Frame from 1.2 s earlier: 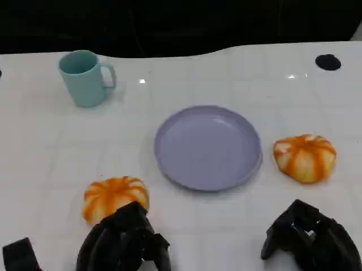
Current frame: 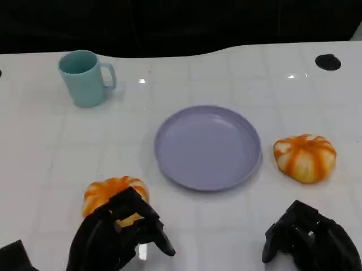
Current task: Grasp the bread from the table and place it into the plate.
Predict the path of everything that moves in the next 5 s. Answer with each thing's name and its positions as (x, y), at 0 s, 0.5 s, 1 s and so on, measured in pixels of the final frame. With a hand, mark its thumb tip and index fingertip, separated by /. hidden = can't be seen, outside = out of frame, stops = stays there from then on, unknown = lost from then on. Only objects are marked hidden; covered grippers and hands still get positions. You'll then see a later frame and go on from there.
orange striped bread roll: (116, 204) (116, 204) (116, 204) (116, 204) (116, 202) (117, 198) (117, 189) (124, 173) (149, 151) (174, 130) (190, 128)
left black robot hand: (173, 253)/(161, 226) (150, 238)/(154, 172) (138, 238)/(145, 166) (120, 237)/(137, 166) (119, 234)/(134, 170) (122, 226)/(131, 173) (128, 210)/(127, 172) (136, 193)/(132, 162) (155, 174)/(156, 141) (174, 154)/(179, 121) (187, 151)/(192, 114)

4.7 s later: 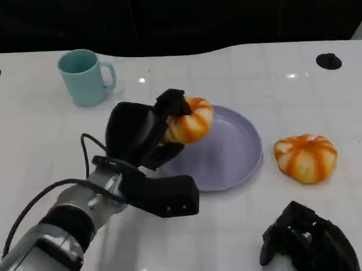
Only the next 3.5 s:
orange striped bread roll: (184, 121) (194, 133) (204, 146) (208, 151) stops
left black robot hand: (182, 146)/(188, 112) (191, 154)/(195, 115) (200, 161)/(202, 118) (207, 160)/(209, 112) (195, 167)/(203, 128) (170, 212)/(180, 185) (175, 265)/(168, 234) (174, 270)/(164, 245)

